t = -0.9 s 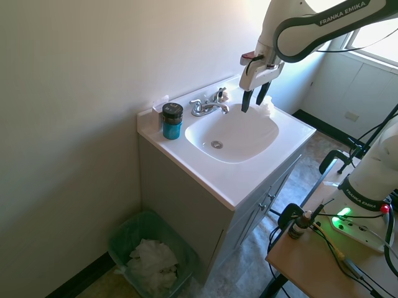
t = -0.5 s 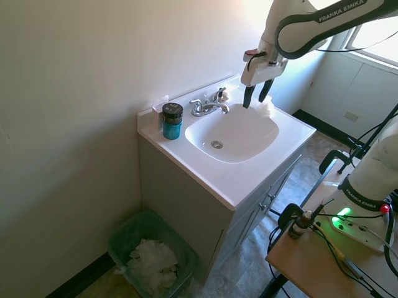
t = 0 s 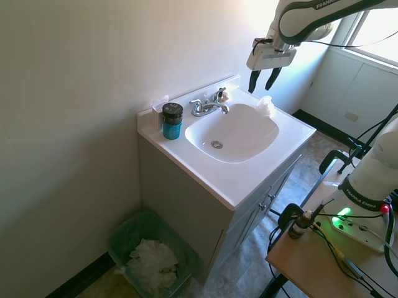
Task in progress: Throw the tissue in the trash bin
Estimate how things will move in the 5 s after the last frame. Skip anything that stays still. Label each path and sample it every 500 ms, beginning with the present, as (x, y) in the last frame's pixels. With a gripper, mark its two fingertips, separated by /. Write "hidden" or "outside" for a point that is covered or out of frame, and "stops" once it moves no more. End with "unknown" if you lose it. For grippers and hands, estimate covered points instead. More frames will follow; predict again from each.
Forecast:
crumpled white tissue: (265, 107) (265, 107) (265, 107) (265, 107) (265, 107) (264, 107) (256, 100) (244, 90) (212, 92) (174, 118) (152, 154)
gripper: (267, 89)/(252, 92) (274, 89)/(259, 90) (274, 95)/(259, 96) (272, 104)/(257, 104) (271, 108)/(257, 108) (267, 109)/(258, 109) (262, 108)/(259, 108) (249, 92)/(249, 92) (214, 80)/(214, 80) (176, 108)/(176, 108) (154, 155)/(154, 155)

